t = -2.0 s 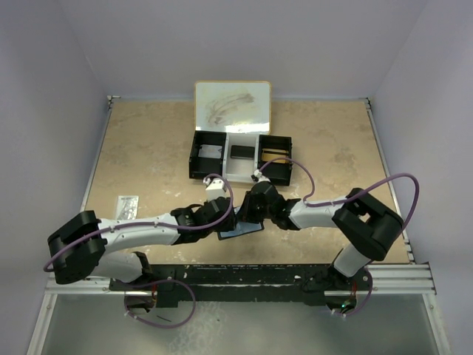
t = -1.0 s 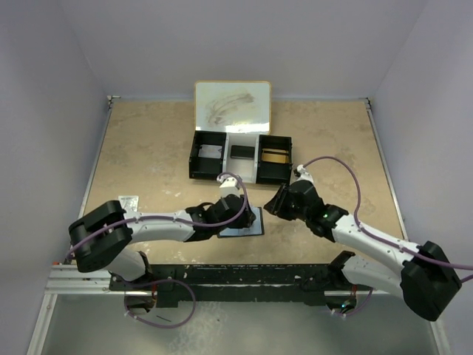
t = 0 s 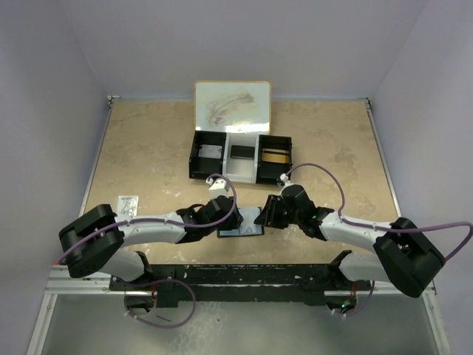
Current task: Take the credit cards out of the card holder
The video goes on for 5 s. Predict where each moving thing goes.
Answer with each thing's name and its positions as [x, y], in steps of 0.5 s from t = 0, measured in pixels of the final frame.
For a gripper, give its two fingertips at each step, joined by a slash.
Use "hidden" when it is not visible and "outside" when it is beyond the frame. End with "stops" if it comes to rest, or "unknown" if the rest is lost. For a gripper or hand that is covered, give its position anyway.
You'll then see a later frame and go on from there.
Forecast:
silver card with black stripe: [251, 221] [251, 220] [250, 220] [248, 219] [239, 221] [231, 223] [231, 223] [231, 223] [232, 223] [235, 223] [238, 223]
robot's left gripper: [235, 219]/[242, 219] [235, 223]/[240, 223] [237, 223]/[239, 223] [237, 223]/[240, 223] [225, 219]/[229, 219] [205, 215]/[210, 213] [213, 216]/[221, 215] [221, 225]/[227, 225] [223, 225]/[225, 225] [222, 225]/[223, 225] [219, 226]/[220, 225]
robot's right gripper: [255, 221]/[261, 222] [253, 214]/[259, 215] [250, 219]/[255, 220] [249, 218]/[251, 218] [245, 218]/[247, 219] [220, 221]/[224, 221] [239, 212]/[245, 213] [238, 222]/[243, 222] [237, 226]/[238, 226] [243, 220]/[243, 220] [248, 214]/[251, 215]

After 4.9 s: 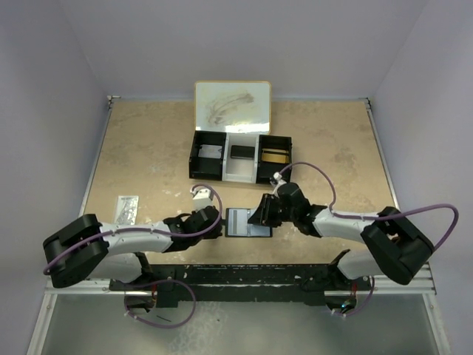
black card holder with clear sleeves: [248, 223] [248, 223] [248, 223] [249, 222] [252, 221] [254, 220] [258, 227] [259, 229] [259, 228] [255, 226] [251, 226]
silver card with black stripe: [238, 223] [238, 223] [238, 223] [239, 223] [242, 224] [245, 225] [249, 232] [250, 232] [250, 232] [246, 230] [241, 229]
robot's left gripper: [220, 226]/[221, 226] [220, 221]/[222, 221] [230, 223]/[236, 223] [232, 223]/[239, 222] [236, 224]/[242, 223] [243, 221]/[249, 219] [249, 214]/[255, 212] [232, 206]/[238, 204] [214, 211]/[221, 209] [210, 212]/[217, 210] [209, 213]/[216, 211]
robot's right gripper: [249, 220]/[252, 221] [246, 214]/[247, 214] [247, 215]/[247, 215] [247, 215]/[247, 215] [246, 214]/[246, 214] [247, 213]/[247, 213] [251, 219]/[251, 219] [251, 219]/[263, 217] [244, 228]/[259, 223] [239, 228]/[254, 221] [236, 226]/[248, 221]

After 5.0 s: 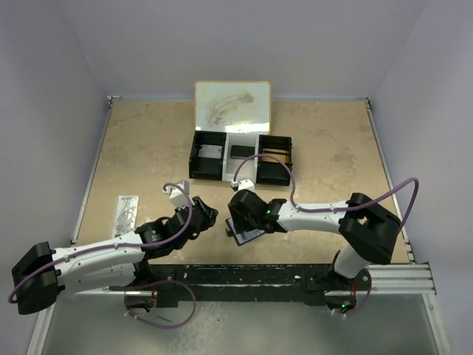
black card holder with clear sleeves: [251, 226] [249, 226] [248, 226] [248, 226] [248, 226] [251, 224] [255, 221] [261, 220] [266, 218] stops
silver card with black stripe: [241, 229] [239, 229] [239, 229] [239, 229] [239, 229] [241, 226] [242, 223] hidden [256, 214] hidden [256, 216]
robot's left gripper: [210, 213]/[216, 211] [226, 217]/[233, 216] [233, 225]/[239, 224] [229, 231]/[236, 229] [234, 234]/[242, 233] [239, 230]/[240, 229] [248, 223]/[249, 223] [260, 217]/[261, 217] [271, 223]/[275, 225] [260, 219]/[273, 224] [233, 211]/[246, 213]
robot's right gripper: [236, 226]/[248, 222] [234, 223]/[245, 222] [233, 223]/[243, 222] [233, 223]/[243, 222] [233, 223]/[243, 222] [234, 222]/[244, 221] [243, 208]/[259, 208] [276, 203]/[294, 209] [282, 204]/[296, 214] [285, 200]/[297, 208] [263, 207]/[270, 210]

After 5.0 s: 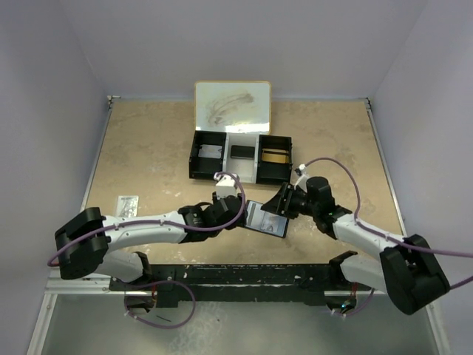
silver card with black stripe: [256, 216] [258, 215] [262, 215] [264, 216] [258, 220] [258, 223] [264, 224] stops
robot's left gripper: [234, 211]/[246, 213] [231, 215]/[244, 215] [247, 216]/[258, 217] [253, 212]/[261, 214] [246, 219]/[249, 219] [243, 223]/[245, 223] [243, 223]/[245, 223] [240, 220]/[248, 220] [249, 223]/[256, 224] [250, 225]/[252, 225] [249, 225]/[252, 225]
robot's right gripper: [262, 207]/[269, 210] [259, 211]/[266, 214] [264, 211]/[270, 214] [267, 213]/[270, 215] [262, 214]/[263, 215] [262, 219]/[262, 219] [270, 220]/[270, 220] [270, 220]/[270, 220] [269, 219]/[269, 219] [265, 220]/[266, 221] [261, 222]/[263, 223]

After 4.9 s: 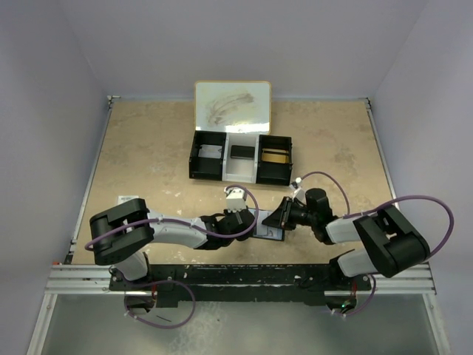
silver card with black stripe: [265, 224] [265, 223] [270, 213] [268, 192] [255, 162] [215, 144] [211, 148] hidden hidden hidden hidden
robot's left gripper: [249, 225]/[252, 225] [248, 225]/[251, 225] [242, 224]/[244, 223] [219, 201]/[234, 200] [155, 177]/[173, 171] [126, 181]/[145, 173] [119, 181]/[138, 171] [118, 181]/[138, 171] [100, 183]/[119, 169] [90, 187]/[108, 171] [91, 187]/[109, 171]
robot's right gripper: [262, 222]/[263, 223] [262, 222]/[262, 222] [271, 214]/[271, 214] [272, 192]/[272, 192] [259, 164]/[259, 164] [219, 145]/[219, 145] [211, 144]/[211, 144] [210, 143]/[210, 143] [212, 146]/[212, 146] [212, 147]/[213, 146] [211, 155]/[213, 144]

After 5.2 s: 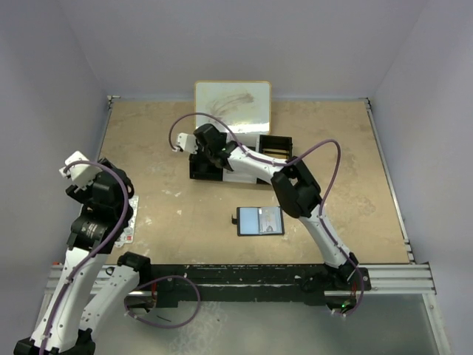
black card holder with clear sleeves: [260, 221] [260, 221] [260, 221] [258, 222] [248, 230] [241, 234] [241, 234] [239, 234] [235, 232] stops
robot's left gripper: [92, 187]/[110, 171] [109, 182]/[129, 170] [183, 193]/[199, 189] [200, 201]/[217, 199] [189, 202]/[206, 198] [199, 218]/[215, 215] [213, 225]/[224, 224] [214, 228]/[222, 227] [206, 222]/[215, 220] [218, 229]/[225, 228] [230, 238]/[236, 238]
robot's right gripper: [208, 155]/[211, 140] [223, 149]/[241, 138] [266, 209]/[286, 211] [265, 209]/[281, 212] [242, 212]/[256, 209] [237, 197]/[253, 195] [249, 229]/[260, 233] [236, 217]/[248, 222] [233, 222]/[243, 227] [233, 229]/[241, 237] [245, 220]/[249, 225]

